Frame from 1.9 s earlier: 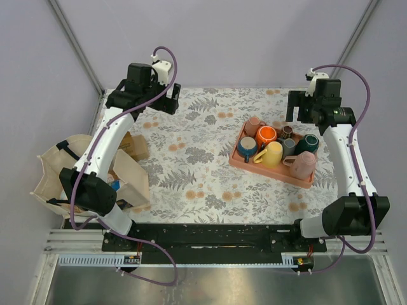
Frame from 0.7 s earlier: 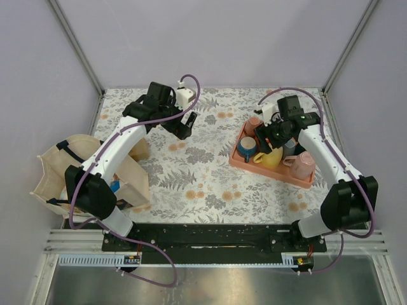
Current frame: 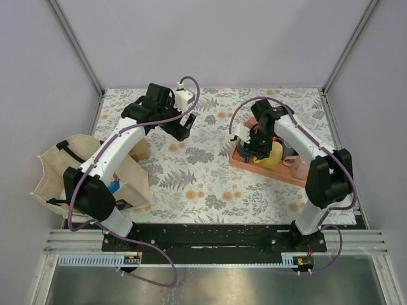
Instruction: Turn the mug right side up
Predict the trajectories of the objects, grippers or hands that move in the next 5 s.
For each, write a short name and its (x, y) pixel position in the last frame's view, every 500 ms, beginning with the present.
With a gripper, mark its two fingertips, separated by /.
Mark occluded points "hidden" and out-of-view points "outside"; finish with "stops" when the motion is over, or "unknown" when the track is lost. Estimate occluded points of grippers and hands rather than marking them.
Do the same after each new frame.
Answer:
yellow mug: (272, 155) (273, 158) (274, 152) (242, 118) (223, 103) (209, 95) hidden (164, 115) (159, 122) (162, 125) (163, 125)
robot's left gripper: (173, 122)/(189, 135) (173, 123)/(188, 136) (173, 123)/(188, 136) (182, 107)/(197, 118) (202, 91)/(209, 103) (206, 105)/(207, 106) (176, 108)/(177, 109) (170, 119)/(171, 120) (164, 125)/(165, 126) (167, 127)/(170, 128) (162, 119)/(175, 124)
robot's right gripper: (259, 159)/(260, 151) (263, 165)/(263, 158) (264, 158)/(264, 155) (237, 110)/(239, 107) (210, 85)/(212, 82) (207, 102)/(218, 87) (226, 130)/(240, 115) (229, 136)/(244, 121) (235, 137)/(249, 123) (235, 140)/(249, 126) (239, 141)/(254, 127)

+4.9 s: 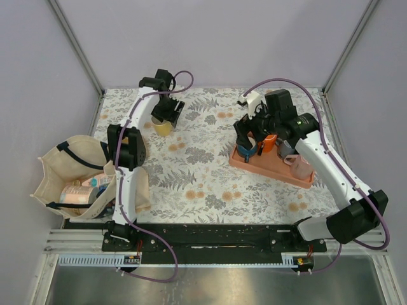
large pink mug: (302, 165) (302, 165) (302, 165) (301, 165) (299, 165) (295, 164) (290, 164) (287, 164) (286, 163) (287, 166) (282, 155)
robot's left gripper: (163, 121)/(175, 126) (159, 107)/(172, 113) (174, 110)/(186, 115) (185, 113)/(194, 119) (199, 119)/(206, 127) (218, 137)/(222, 149) (255, 144)/(258, 158) (272, 157)/(275, 170) (277, 161)/(278, 165) (283, 165)/(283, 168) (278, 159)/(279, 161)
robot's right gripper: (237, 142)/(252, 127) (269, 131)/(287, 123) (291, 161)/(313, 152) (299, 156)/(321, 150) (292, 159)/(309, 155) (288, 160)/(304, 156) (287, 163)/(301, 156) (283, 165)/(297, 157) (284, 167)/(297, 159) (287, 167)/(305, 156) (286, 173)/(304, 157)

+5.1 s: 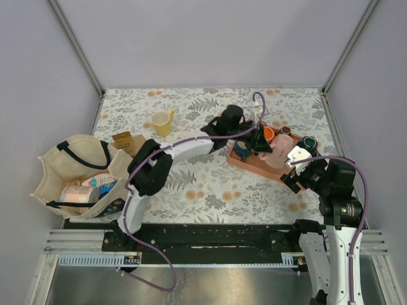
large pink mug: (279, 151) (255, 108) (223, 105) (205, 97) (190, 118) (191, 129) (193, 133) (192, 133) (196, 136) (209, 128) (212, 123)
robot's left gripper: (271, 148)/(273, 150) (246, 105)/(247, 105) (224, 100)/(225, 99) (207, 95)/(208, 94) (192, 116)/(194, 114) (196, 117)/(197, 116) (198, 122)/(199, 120) (197, 119)/(198, 117) (191, 124)/(194, 113) (173, 106)/(185, 94) (196, 123)/(209, 124)
robot's right gripper: (285, 173)/(302, 155) (269, 148)/(281, 128) (236, 137)/(243, 118) (231, 115)/(245, 98) (220, 137)/(233, 120) (197, 139)/(210, 123) (192, 144)/(203, 128) (194, 141)/(206, 127) (204, 131)/(205, 130) (218, 130)/(219, 130) (220, 125)/(221, 125)

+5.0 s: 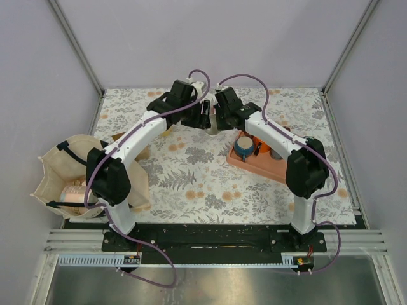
large pink mug: (212, 123) (209, 124) (196, 130) (190, 124) (185, 131) (180, 127) stops
robot's left gripper: (198, 123)/(210, 125) (198, 119)/(203, 121) (191, 127)/(192, 127) (182, 118)/(183, 118) (178, 124)/(179, 124) (174, 120)/(174, 121) (173, 117)/(175, 119) (170, 107)/(179, 111) (162, 95)/(178, 100) (167, 113)/(182, 115) (166, 115)/(181, 117)
robot's right gripper: (220, 126)/(221, 126) (215, 127)/(216, 127) (209, 123)/(224, 124) (236, 137)/(252, 132) (237, 143)/(253, 135) (237, 143)/(253, 135) (237, 143)/(253, 136) (242, 144)/(258, 136) (275, 146)/(297, 143) (293, 139)/(315, 138) (262, 137)/(279, 136)

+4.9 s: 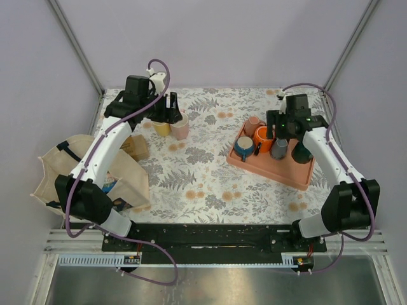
orange mug: (264, 139) (264, 139) (264, 139) (264, 139) (264, 139) (260, 114) (235, 102) (219, 105) (219, 104) (216, 108) (213, 114)
robot's left gripper: (166, 115)/(182, 117) (160, 114)/(177, 118) (159, 114)/(176, 117) (159, 113)/(175, 117) (160, 111)/(177, 115) (168, 113)/(183, 117) (189, 108)/(198, 128) (205, 100)/(208, 117) (215, 99)/(215, 101) (209, 106)/(209, 107) (206, 114)/(207, 115)
robot's right gripper: (267, 135)/(285, 134) (251, 138)/(264, 138) (257, 139)/(269, 139) (258, 146)/(273, 146) (263, 147)/(266, 147) (264, 126)/(267, 126) (235, 117)/(236, 117) (224, 113)/(225, 114) (223, 111)/(223, 113) (236, 104)/(248, 109) (257, 113)/(277, 114)

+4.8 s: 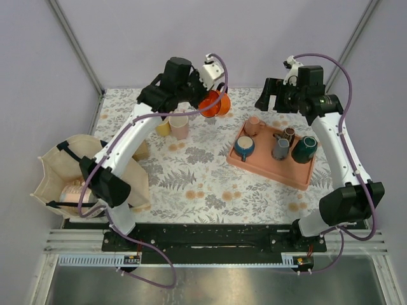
orange mug: (214, 104) (209, 135) (207, 140) (205, 144) (204, 146) (204, 147) (205, 145) (204, 137) (201, 130) stops
robot's left gripper: (208, 95)/(209, 96) (201, 132)/(202, 133) (198, 140)/(199, 141) (193, 141)/(198, 143) (195, 132)/(202, 139) (208, 146)/(209, 154) (206, 150)/(206, 152) (206, 142)/(206, 142) (201, 132)/(201, 133) (202, 124)/(204, 136) (187, 123)/(197, 138)
robot's right gripper: (255, 105)/(275, 106) (257, 124)/(276, 126) (254, 128)/(273, 131) (254, 133)/(273, 136) (255, 136)/(274, 139) (255, 138)/(274, 140) (256, 139)/(275, 142) (257, 139)/(276, 141) (257, 140)/(276, 141) (257, 142)/(270, 128) (253, 138)/(267, 129)

